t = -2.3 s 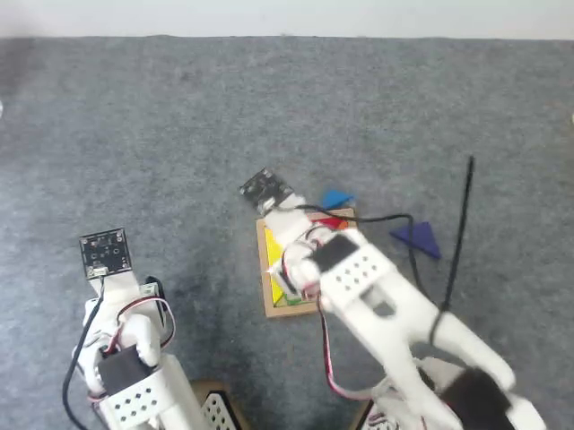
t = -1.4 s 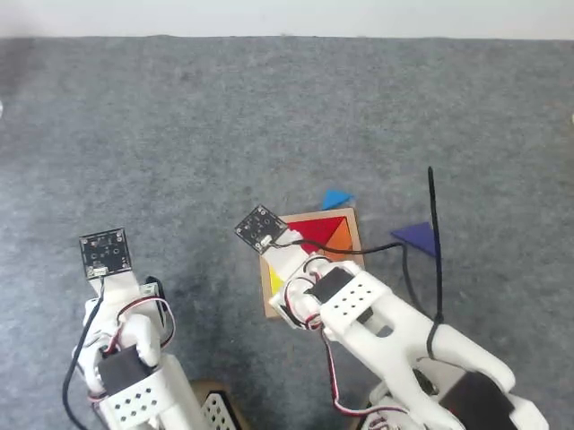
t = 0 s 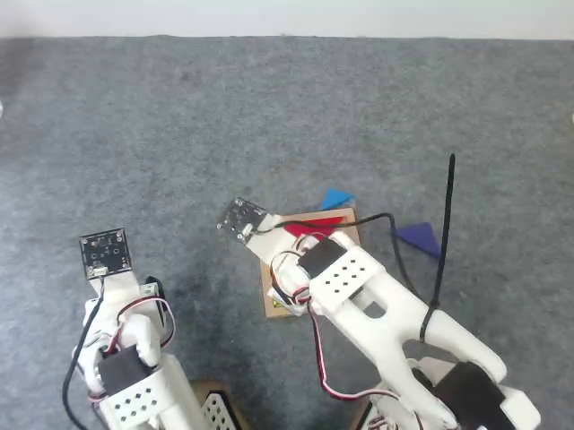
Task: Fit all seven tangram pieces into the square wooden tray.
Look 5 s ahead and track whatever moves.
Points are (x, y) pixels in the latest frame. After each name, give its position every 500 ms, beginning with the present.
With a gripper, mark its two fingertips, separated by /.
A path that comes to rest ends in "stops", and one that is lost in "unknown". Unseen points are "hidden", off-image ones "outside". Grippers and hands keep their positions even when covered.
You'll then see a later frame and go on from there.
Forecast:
orange parallelogram: hidden hidden (335, 250) hidden (333, 253) (346, 254) (354, 254) (360, 258) (362, 267) (365, 266) (390, 257)
square wooden tray: (312, 262) (312, 262) (312, 262) (312, 262) (313, 262) (326, 262) (335, 262) stops
large red triangle: (307, 234) (307, 234) (307, 234) (307, 234) (308, 234) (321, 234) (330, 235) stops
large yellow triangle: (284, 264) (284, 264) (284, 264) (284, 264) (285, 264) (300, 265) (309, 266) stops
green square: hidden (303, 286) (303, 286) (303, 286) (304, 287) (321, 287) (332, 287) stops
right gripper: (291, 290)/(312, 269) (316, 257)/(337, 242) (336, 254)/(358, 244) (318, 254)/(343, 248) (328, 254)/(353, 251) (344, 250)/(367, 249) (347, 249)/(370, 248) (348, 249)/(370, 249) (356, 253)/(372, 253) (361, 251)/(374, 251) (386, 242)/(399, 243)

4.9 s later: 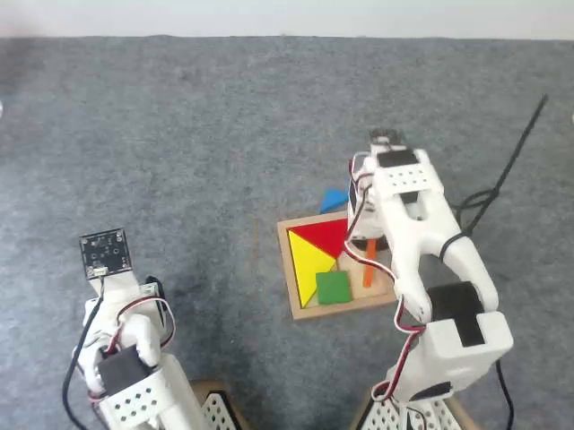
orange parallelogram: (370, 260) (471, 248) (491, 283) (497, 294) (501, 300) (501, 300) hidden (508, 287) (510, 285) (512, 283) (497, 279)
right gripper: (366, 245)/(378, 245) (466, 233)/(479, 236) (487, 269)/(500, 271) (508, 273)/(522, 283) (509, 277)/(524, 292) (493, 278)/(510, 295) (498, 278)/(516, 295) (504, 275)/(520, 293) (509, 274)/(523, 289) (515, 272)/(526, 285) (498, 265)/(510, 276)

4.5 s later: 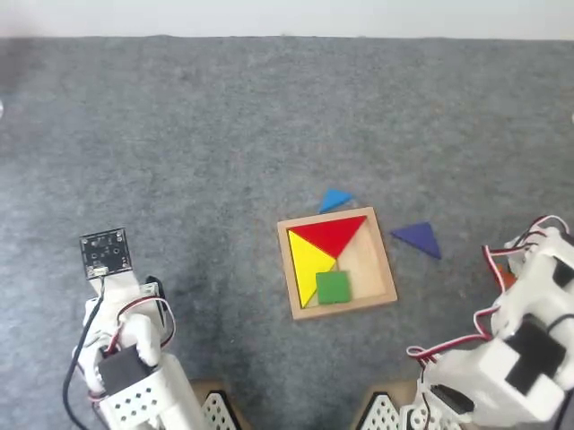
orange parallelogram: (512, 283) (497, 279) (481, 275) (473, 274) (474, 275) (474, 275) (480, 281) (475, 282) (470, 282) (458, 281) (446, 279)
right gripper: (515, 272)/(526, 285) (498, 265)/(510, 276) (480, 259)/(494, 267) (469, 258)/(484, 265) (466, 265)/(483, 271) (470, 263)/(489, 271) (478, 267)/(494, 276) (472, 266)/(488, 273) (466, 265)/(483, 270) (457, 274)/(474, 270) (447, 283)/(465, 270)

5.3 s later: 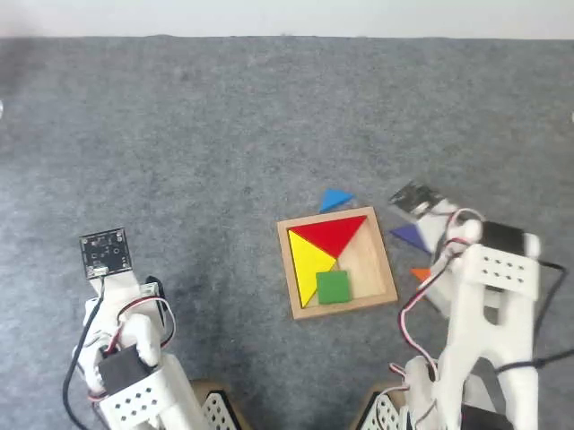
orange parallelogram: (439, 279) hidden hidden hidden (539, 288) (536, 286) hidden hidden hidden hidden hidden
right gripper: (441, 288)/(459, 271) (434, 289)/(451, 273) (427, 290)/(443, 276) (488, 284)/(501, 285) (535, 279)/(546, 291) (531, 274)/(542, 287) (540, 296)/(550, 307) (555, 309)/(564, 321) (554, 305)/(563, 317) (547, 297)/(557, 310) (527, 280)/(541, 290)

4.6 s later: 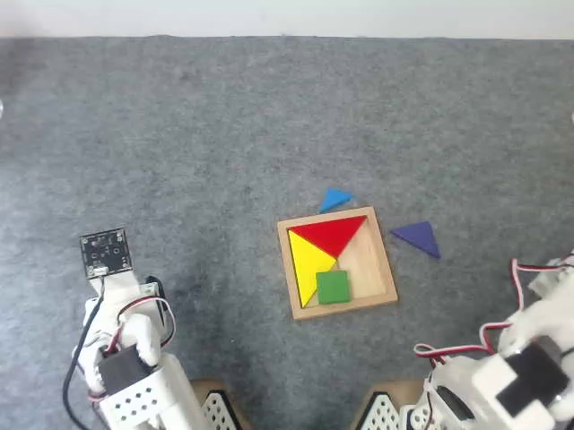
orange parallelogram: hidden hidden (509, 267) (509, 264) (501, 260) (499, 259) hidden hidden hidden hidden hidden
right gripper: (545, 296)/(556, 308) (522, 276)/(537, 285) (505, 260)/(523, 267) (511, 261)/(527, 269) (517, 260)/(535, 270) (523, 253)/(541, 264) (483, 246)/(507, 252) (485, 247)/(509, 253) (487, 249)/(510, 254) (489, 248)/(511, 254) (493, 243)/(514, 250)

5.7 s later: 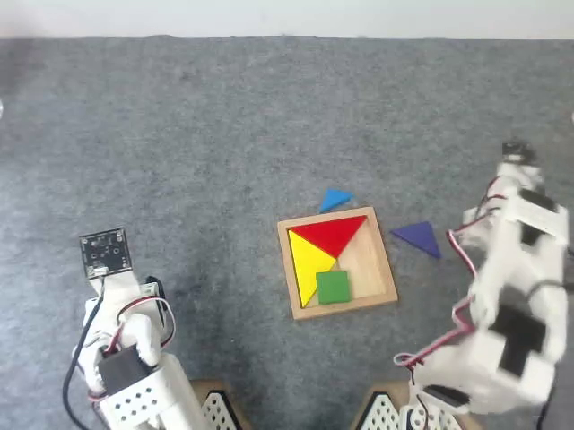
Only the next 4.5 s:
orange parallelogram: hidden hidden hidden hidden (527, 242) (519, 236) (516, 248) (514, 264) hidden hidden
right gripper: (491, 248)/(511, 254) (495, 245)/(514, 249) (498, 242)/(516, 245) (491, 248)/(509, 244) (513, 233)/(531, 230) (520, 229)/(538, 226) (528, 239)/(547, 236) (539, 252)/(557, 248) (522, 260)/(542, 257) (499, 268)/(520, 265)

